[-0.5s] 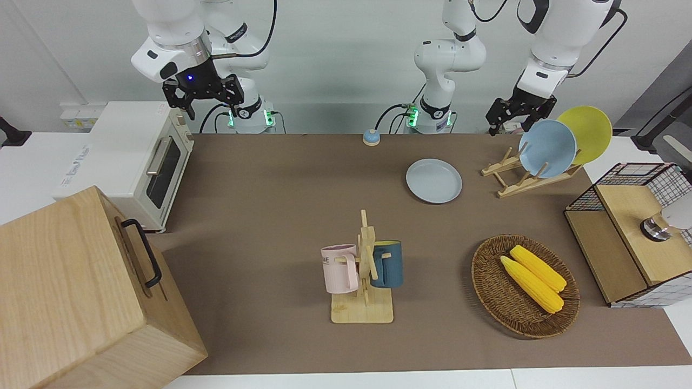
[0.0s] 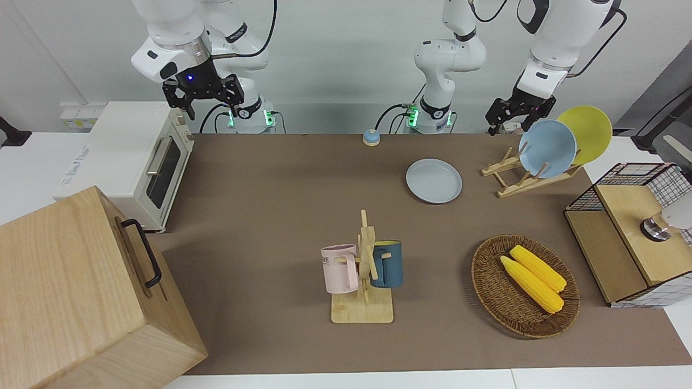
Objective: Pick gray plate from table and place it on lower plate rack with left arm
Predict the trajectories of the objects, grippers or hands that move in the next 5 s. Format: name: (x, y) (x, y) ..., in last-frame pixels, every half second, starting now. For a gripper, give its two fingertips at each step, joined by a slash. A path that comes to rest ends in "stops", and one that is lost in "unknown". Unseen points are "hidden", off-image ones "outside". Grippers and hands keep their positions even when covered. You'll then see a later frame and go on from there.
gray plate: (434, 180) (434, 180) (434, 180) (434, 180) (434, 180) (434, 181) (435, 183) (445, 184) (475, 172) (503, 159) (518, 153)
robot's left gripper: (492, 133)/(523, 128) (492, 133)/(522, 129) (478, 151)/(508, 146) (462, 172)/(489, 168) (453, 180)/(478, 176) (452, 181)/(470, 178) (458, 180)/(460, 180) (468, 177)/(469, 177) (498, 160)/(499, 160) (536, 132)/(537, 132) (541, 124)/(542, 123)

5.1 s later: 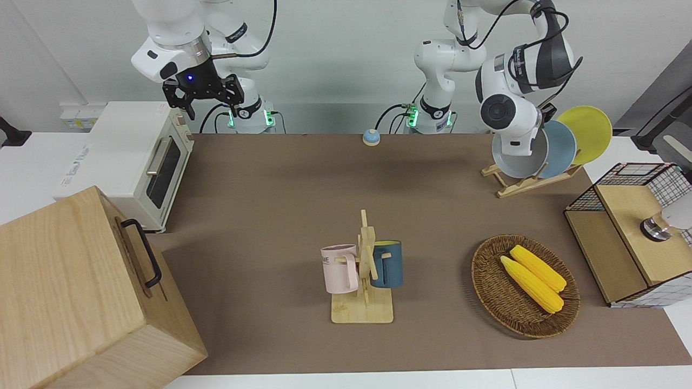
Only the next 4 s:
robot's left gripper: (540, 125)/(541, 124) (533, 135)/(534, 134) (533, 136)/(534, 135) (530, 138)/(531, 137) (518, 147)/(532, 134) (477, 161)/(501, 140) (476, 150)/(502, 129) (492, 126)/(524, 115) (496, 117)/(530, 113)

